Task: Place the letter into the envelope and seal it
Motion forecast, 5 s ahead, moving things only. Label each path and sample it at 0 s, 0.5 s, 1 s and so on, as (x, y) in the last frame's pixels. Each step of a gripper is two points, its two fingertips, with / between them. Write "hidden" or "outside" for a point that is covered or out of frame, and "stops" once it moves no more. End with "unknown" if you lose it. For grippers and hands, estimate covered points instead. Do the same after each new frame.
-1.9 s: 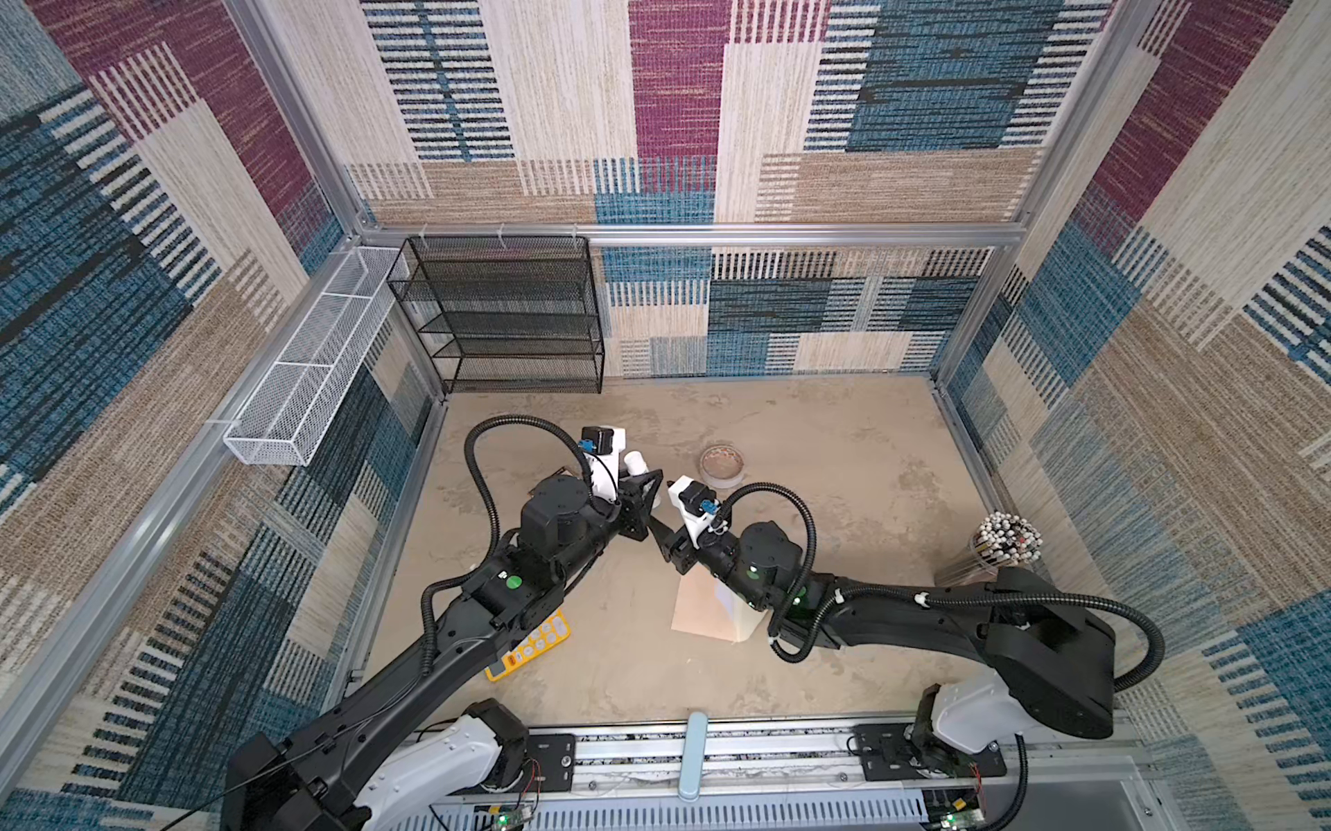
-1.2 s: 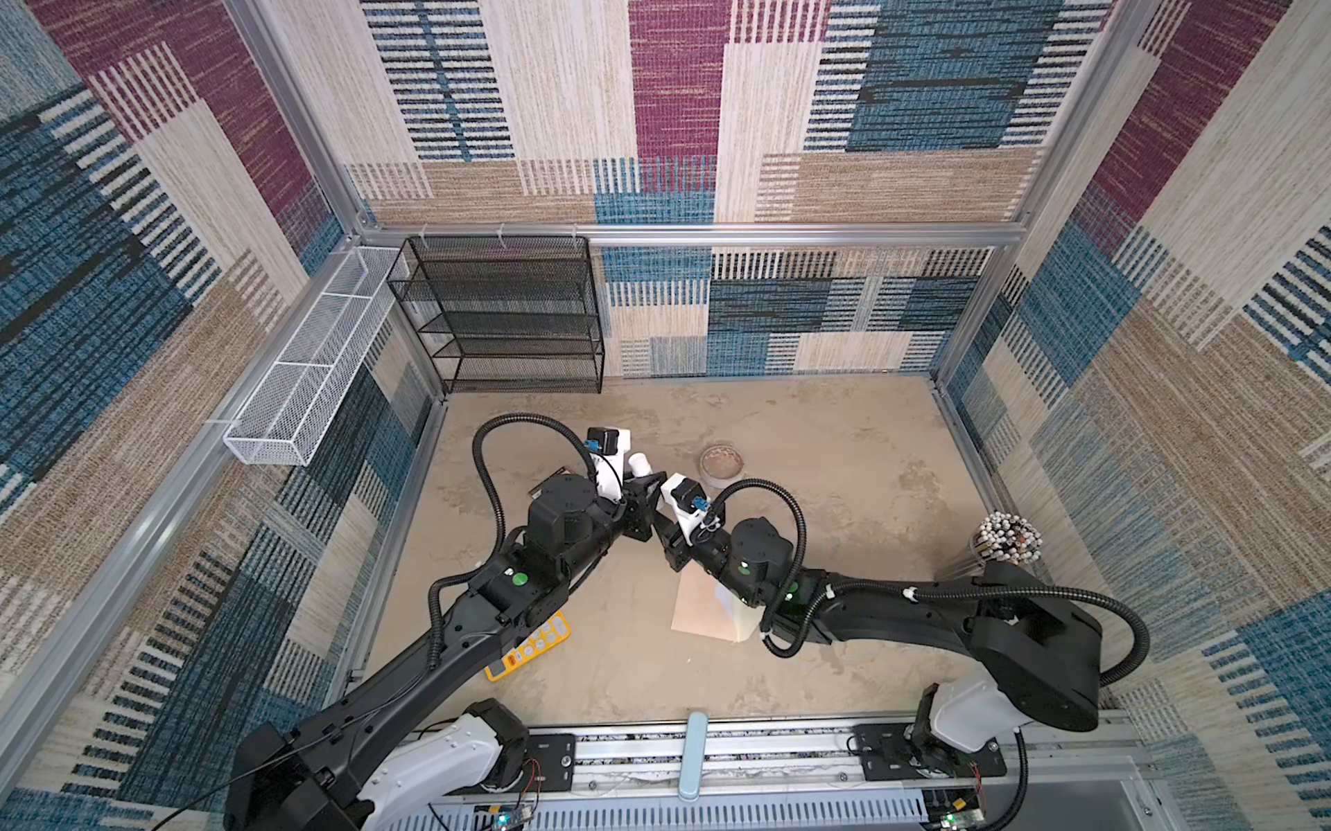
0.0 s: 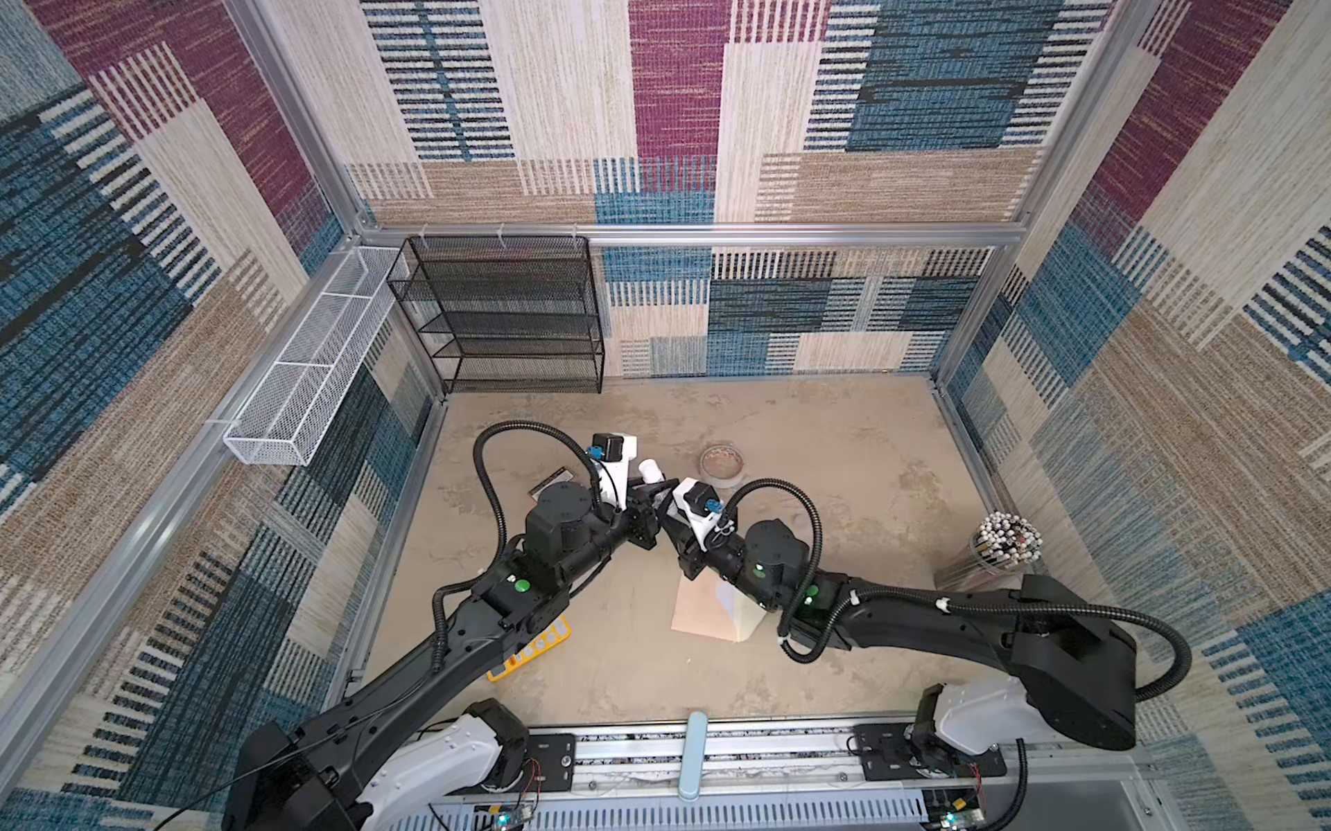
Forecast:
white glue stick: (659, 486) (675, 510) (678, 528) (660, 511) (646, 475) (651, 472) (655, 472) (657, 472) (659, 474) (663, 479) (668, 489)
robot's left gripper: (665, 479)/(677, 483) (687, 505)/(695, 512) (696, 533)/(701, 543) (662, 494)/(672, 501) (649, 465)/(662, 467) (655, 464)/(668, 466) (657, 466)/(670, 468) (662, 464)/(674, 467) (664, 467)/(676, 470) (666, 467)/(679, 471) (690, 494)/(696, 502)
robot's right gripper: (653, 511)/(665, 499) (672, 544)/(680, 530) (679, 577)/(681, 561) (686, 565)/(702, 531) (665, 526)/(693, 501) (647, 506)/(672, 485) (648, 499)/(666, 484) (653, 493)/(665, 484) (653, 492)/(666, 481) (653, 495)/(665, 485) (663, 530)/(669, 516)

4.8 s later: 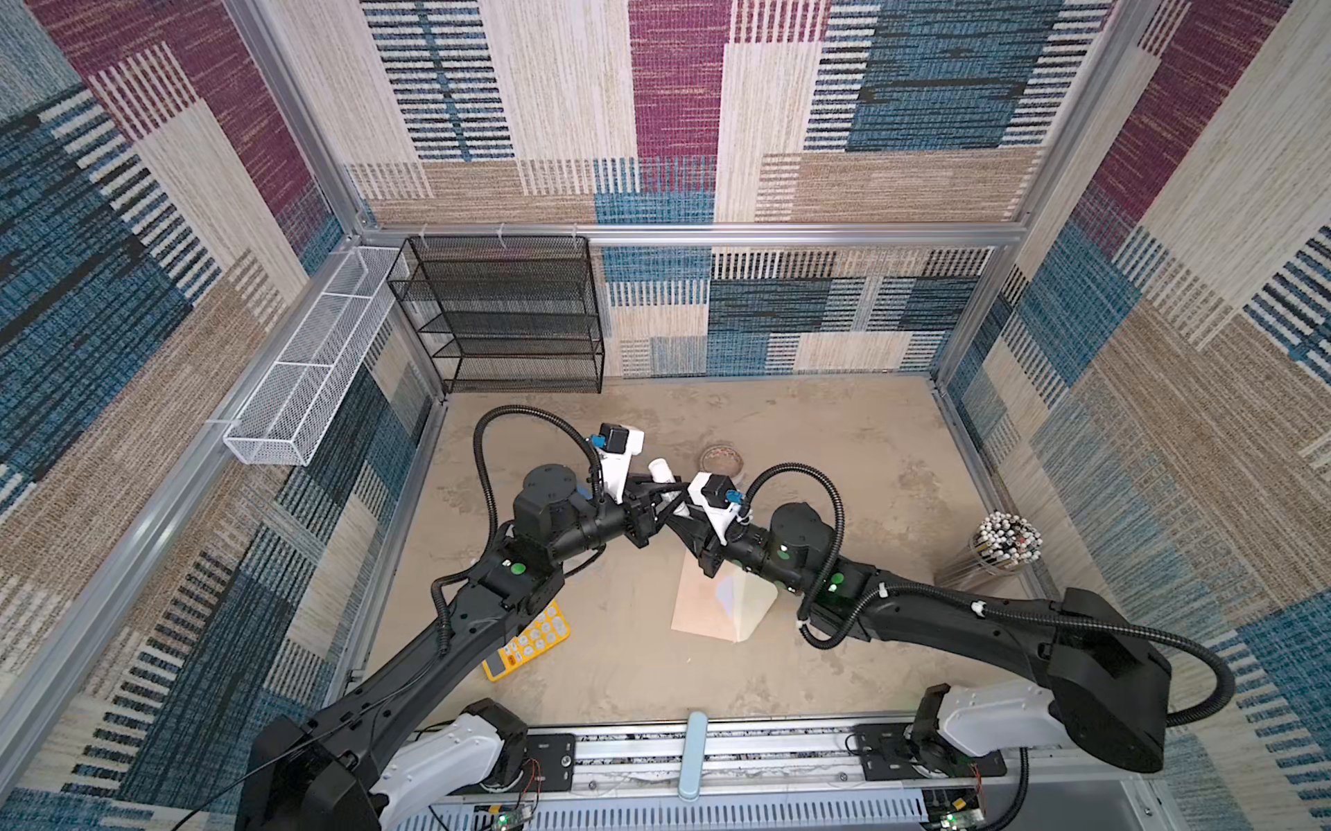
robot's left gripper: (680, 481)/(689, 487) (686, 493)/(693, 501) (655, 465)/(668, 468) (659, 465)/(671, 467) (663, 465)/(675, 468) (683, 478)/(693, 483) (697, 515)/(701, 525) (652, 471)/(662, 475) (657, 466)/(670, 468) stops
robot's right gripper: (659, 516)/(668, 503) (661, 561)/(671, 528) (652, 523)/(678, 495) (652, 495)/(670, 479) (654, 493)/(666, 483) (667, 511)/(677, 499) (674, 556)/(677, 541) (666, 554)/(687, 520) (646, 508)/(674, 483) (650, 501)/(670, 484) (654, 497)/(667, 486)

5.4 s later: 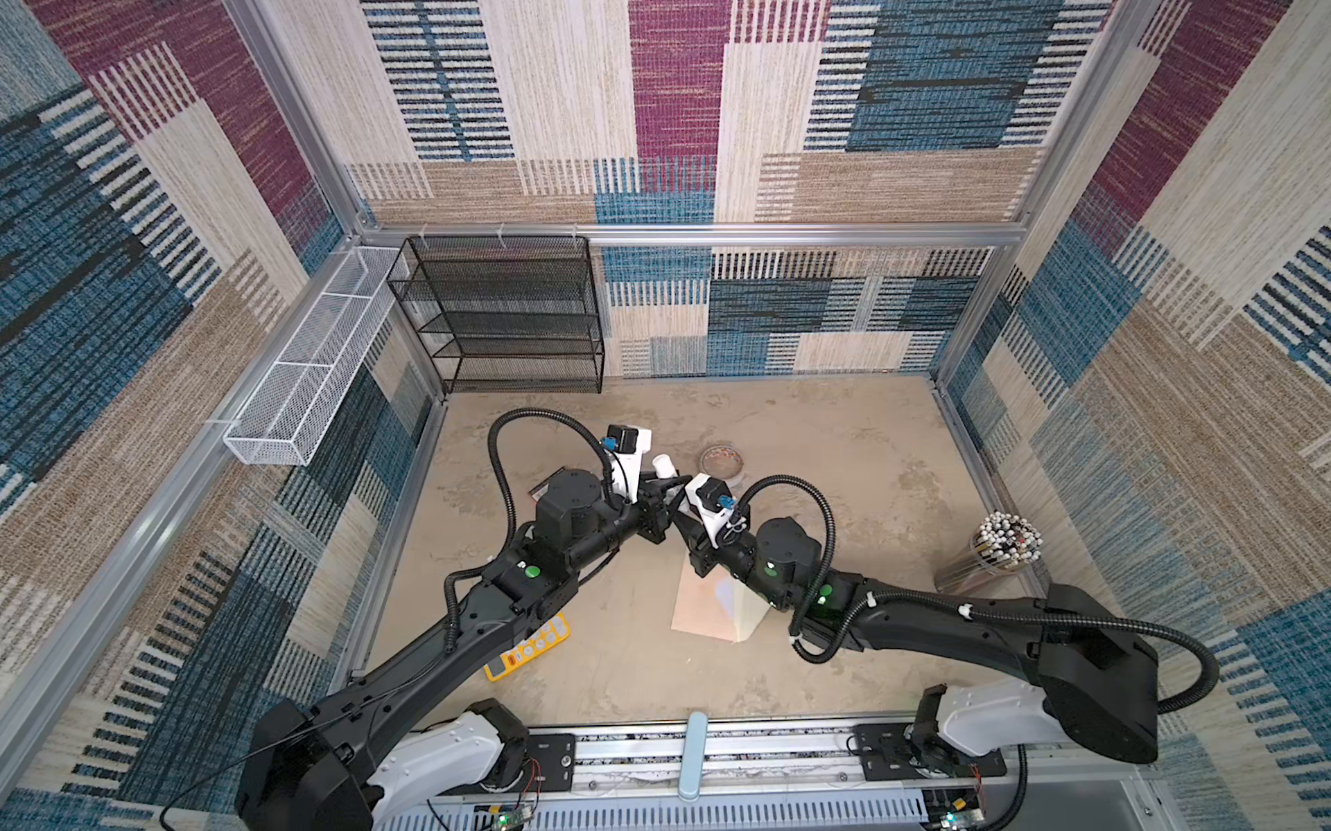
white glue stick: (672, 482) (690, 514) (686, 502) (682, 490) (681, 482) (682, 481) (683, 480) (695, 472) (722, 477) (730, 535) (732, 558)
robot's left gripper: (678, 475)/(689, 480) (706, 513)/(710, 523) (707, 529)/(710, 539) (687, 481)/(695, 483) (693, 478)/(699, 475) (695, 482)/(700, 478) (696, 480)/(701, 476) (694, 489)/(705, 480) (636, 487)/(656, 481) (657, 561)/(665, 559) (682, 584)/(682, 584)
robot's right gripper: (665, 507)/(677, 496) (688, 554)/(692, 539) (691, 573)/(693, 555) (713, 573)/(732, 534) (697, 532)/(729, 498) (681, 504)/(708, 481) (677, 491)/(693, 476) (681, 483)/(692, 475) (718, 468)/(729, 460) (714, 529)/(725, 522) (719, 566)/(731, 561)

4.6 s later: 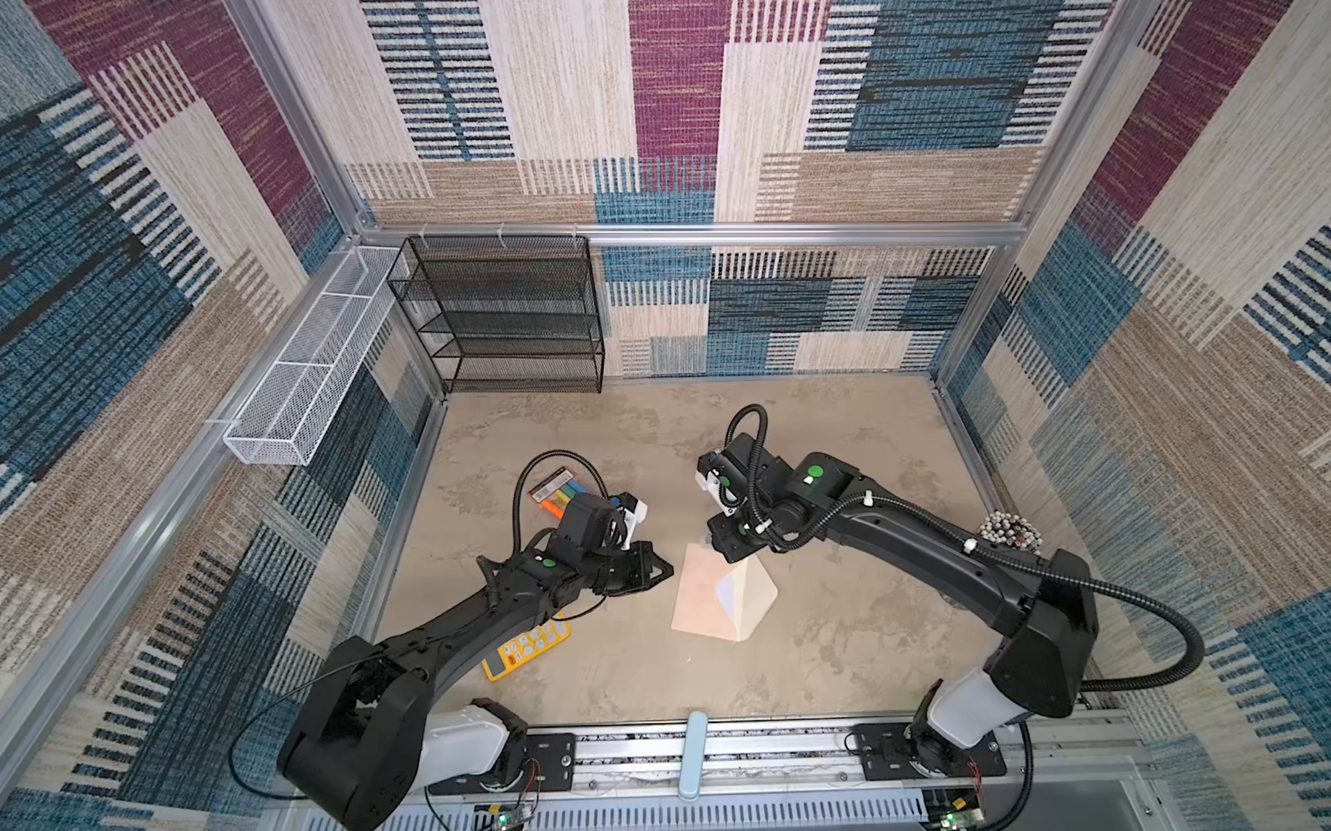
robot's left gripper: (670, 571)/(672, 571) (683, 591)/(683, 591) (691, 597)/(691, 597) stops
robot's right gripper: (717, 545)/(728, 539) (717, 568)/(729, 563) (714, 571)/(726, 566) (711, 576)/(722, 571) (711, 581)/(722, 576) (710, 584)/(721, 578) (711, 585)/(722, 579) (713, 585)/(724, 578) (715, 581)/(726, 574) (719, 566)/(730, 560) (709, 580)/(719, 574)

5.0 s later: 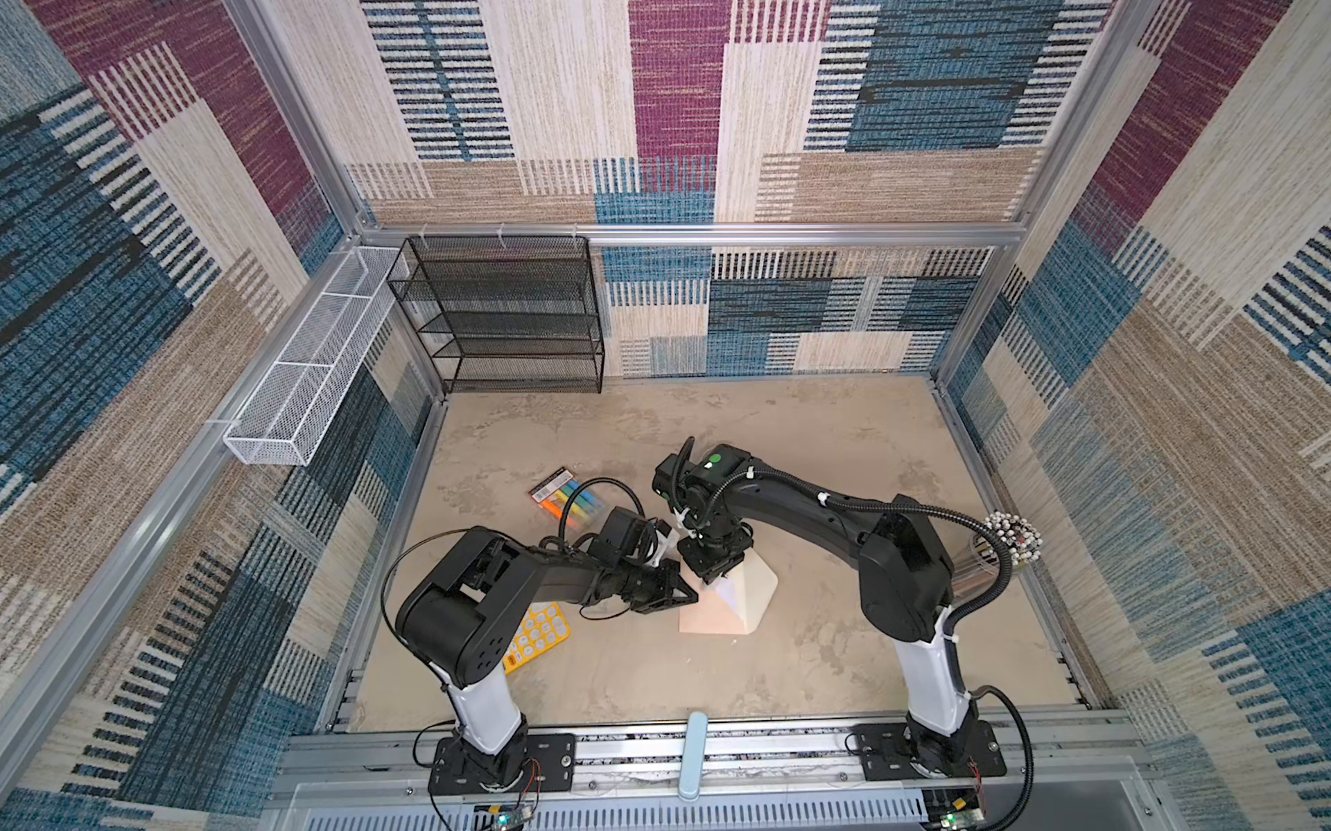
white glue stick: (722, 569) (718, 571) (718, 571) (717, 562) (719, 538) (733, 511) (750, 468) (740, 447) (734, 447) (729, 457) (703, 506)
robot's left gripper: (695, 601)/(696, 601) (695, 601)/(696, 601) (695, 602)/(696, 601) (695, 602)/(696, 602) (696, 601)/(696, 601) (695, 558)/(708, 554) (682, 484)/(705, 482) (711, 443)/(734, 439) (737, 433)/(748, 430) (746, 431)/(749, 430) (693, 431)/(702, 431)
robot's right gripper: (709, 580)/(719, 574) (706, 584)/(717, 578) (710, 585)/(721, 579) (715, 582)/(725, 575) (705, 535)/(717, 529) (726, 526)/(736, 520) (749, 478)/(757, 471) (738, 458)/(746, 452) (731, 457)/(739, 451) (731, 458)/(739, 452) (734, 489)/(764, 468)

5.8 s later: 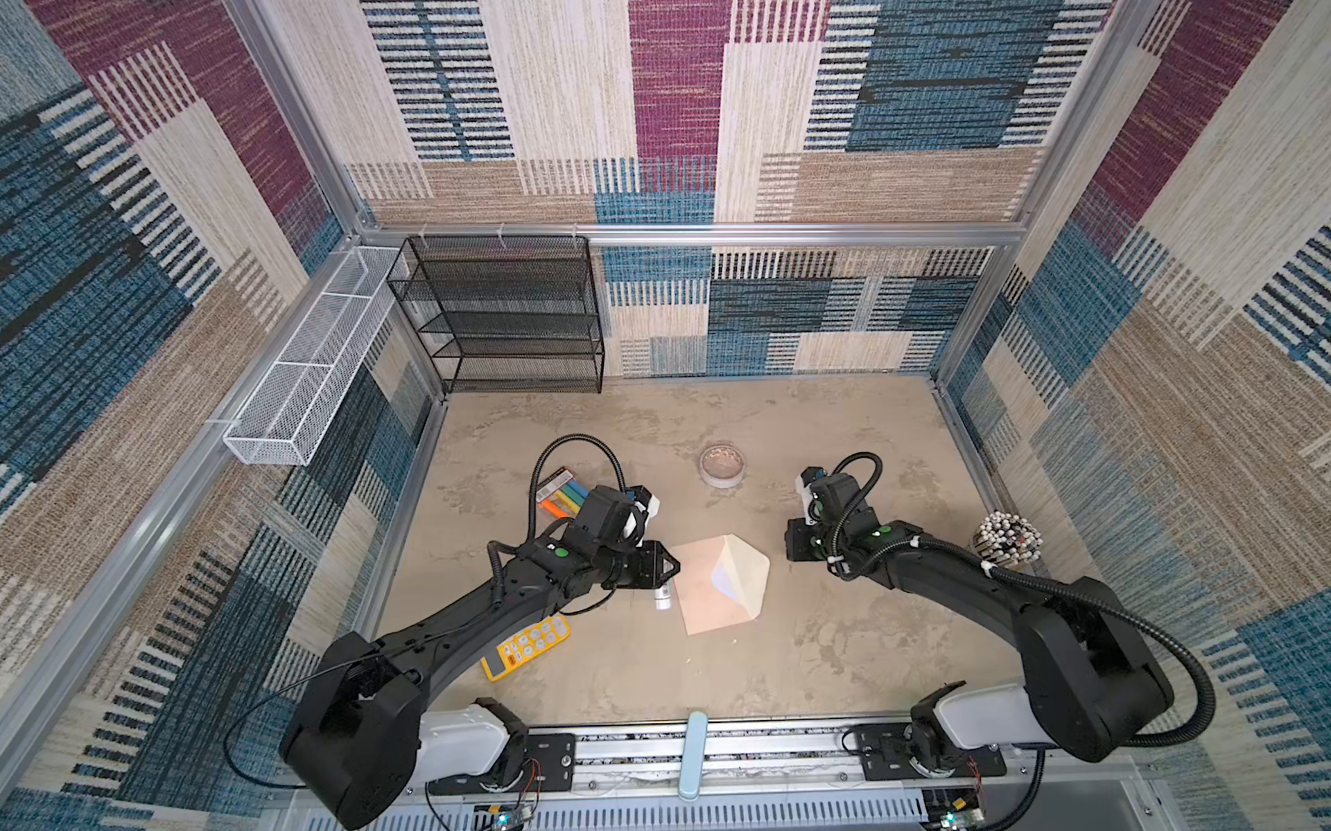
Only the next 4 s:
white glue stick: (661, 586) (668, 598) (672, 607) (675, 607) (678, 607) (673, 608) (670, 604) (645, 591) (625, 586)
robot's left gripper: (668, 568)/(679, 568) (675, 587)/(685, 586) (679, 597)/(689, 595) (681, 599)/(691, 597) (686, 601)/(696, 598) (682, 602)/(692, 599) (682, 595)/(692, 593) (652, 577)/(662, 575) (629, 570)/(639, 567)
robot's right gripper: (786, 537)/(789, 537) (767, 558)/(769, 558) (750, 563)/(751, 563) (734, 570)/(735, 569) (721, 573)/(723, 572) (718, 580)/(719, 580) (716, 584)/(718, 583) stops

